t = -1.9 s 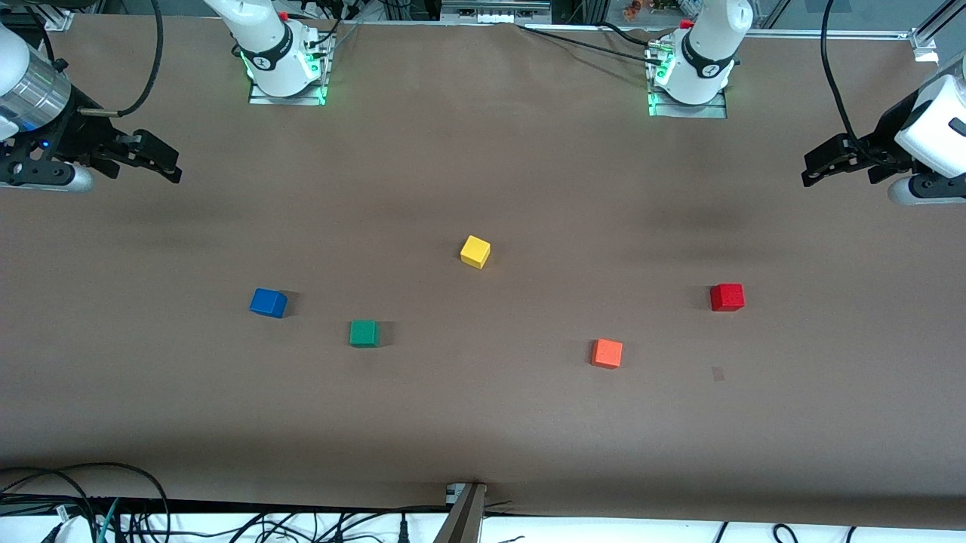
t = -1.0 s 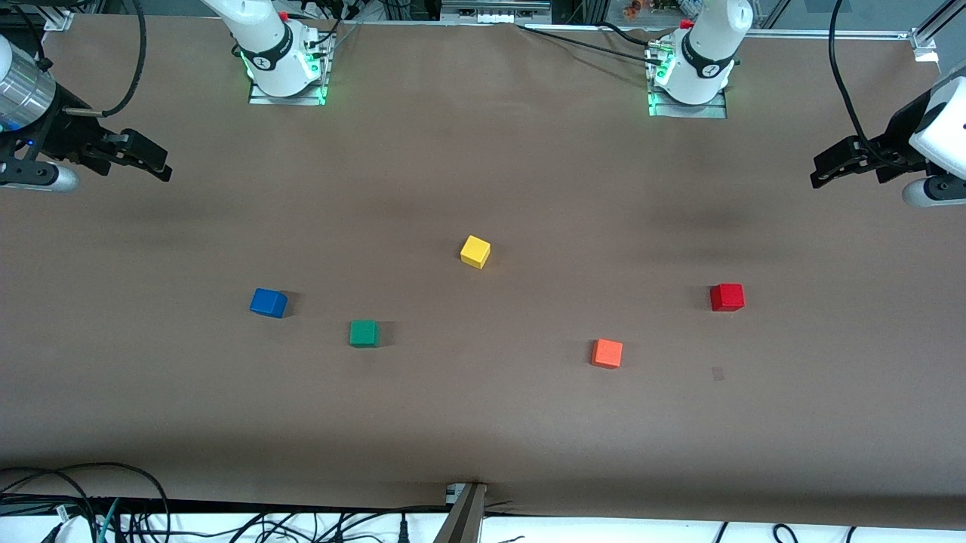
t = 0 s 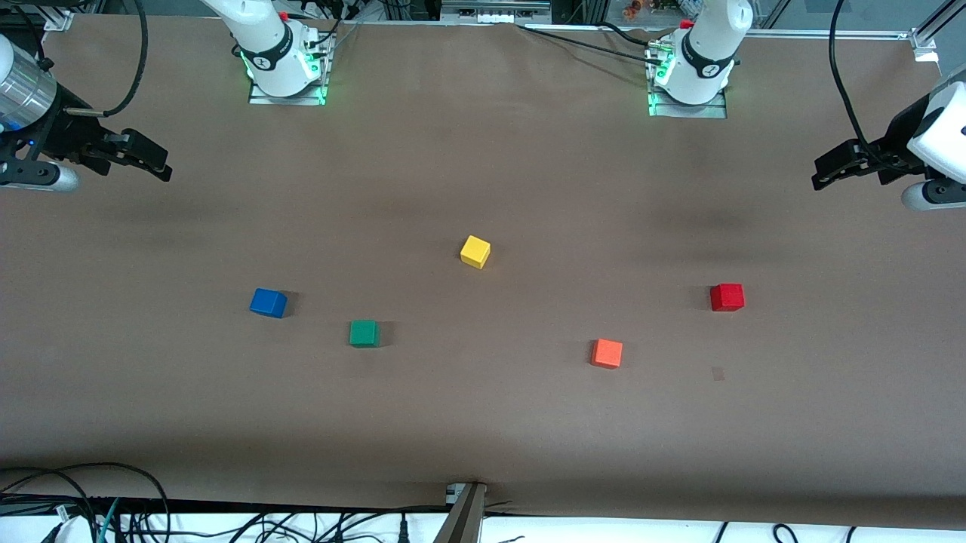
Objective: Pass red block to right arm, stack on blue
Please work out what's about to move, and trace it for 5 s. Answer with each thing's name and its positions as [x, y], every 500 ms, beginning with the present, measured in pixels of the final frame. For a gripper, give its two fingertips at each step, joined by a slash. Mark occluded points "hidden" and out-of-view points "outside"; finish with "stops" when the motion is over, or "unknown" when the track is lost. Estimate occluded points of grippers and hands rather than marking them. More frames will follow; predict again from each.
robot's left gripper: [816, 183]/[876, 179] [815, 185]/[875, 181] [813, 189]/[873, 185] [814, 193]/[874, 188] [802, 214]/[861, 210] [794, 233]/[851, 228] [764, 272]/[814, 268] [735, 295]/[778, 293] [721, 300]/[761, 301] [710, 299]/[749, 302] [715, 300]/[742, 304]

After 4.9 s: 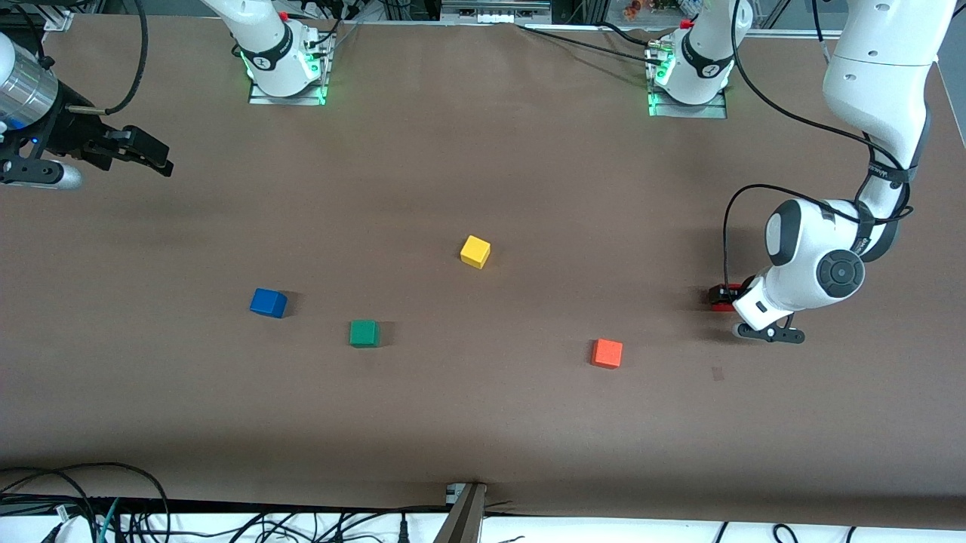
red block: [724, 299] [734, 303] [748, 312] [734, 317] [704, 320] [629, 303] [539, 274] [462, 243] [433, 232] [422, 234] [405, 237]
robot's left gripper: [713, 300]/[746, 304] [723, 302]/[746, 308] [739, 312]/[763, 322] [724, 311]/[744, 326] [694, 310]/[706, 334] [618, 293]/[623, 321] [526, 258]/[526, 288] [455, 223]/[453, 255] [418, 212]/[417, 245] [412, 218]/[412, 251] [411, 219]/[411, 252]
robot's right gripper: [112, 165]/[168, 171] [112, 165]/[168, 171] [112, 165]/[168, 170] [112, 165]/[168, 170] [117, 161]/[172, 166] [163, 167]/[209, 168] [260, 181]/[286, 180] [340, 218]/[343, 221] [390, 225]/[386, 226] [414, 227]/[410, 228] [424, 226]/[423, 226]

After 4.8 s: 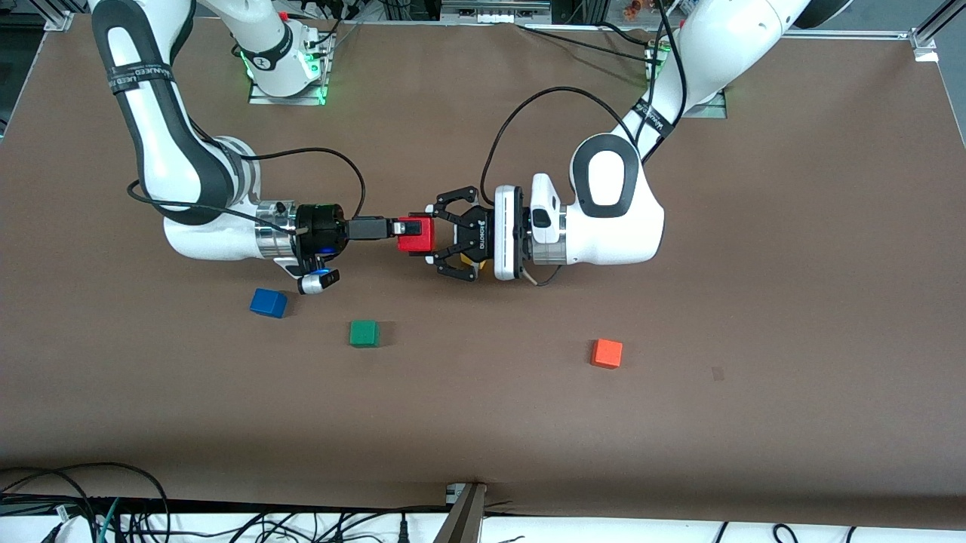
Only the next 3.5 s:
red block: [417, 235] [392, 238] [368, 241] [325, 253] [256, 284] [251, 299] stops
robot's left gripper: [411, 219]/[412, 252] [409, 218]/[410, 252] [430, 225]/[433, 282] [489, 261]/[494, 318] [598, 264]/[600, 322] [703, 228]/[720, 289] [778, 188]/[822, 238] [777, 180]/[837, 204]
robot's right gripper: [424, 225]/[423, 226] [420, 225]/[421, 225] [384, 234]/[395, 231] [315, 249]/[337, 243] [236, 283]/[263, 278] [240, 297]/[265, 293] [227, 296]/[266, 291] [148, 266]/[198, 265]

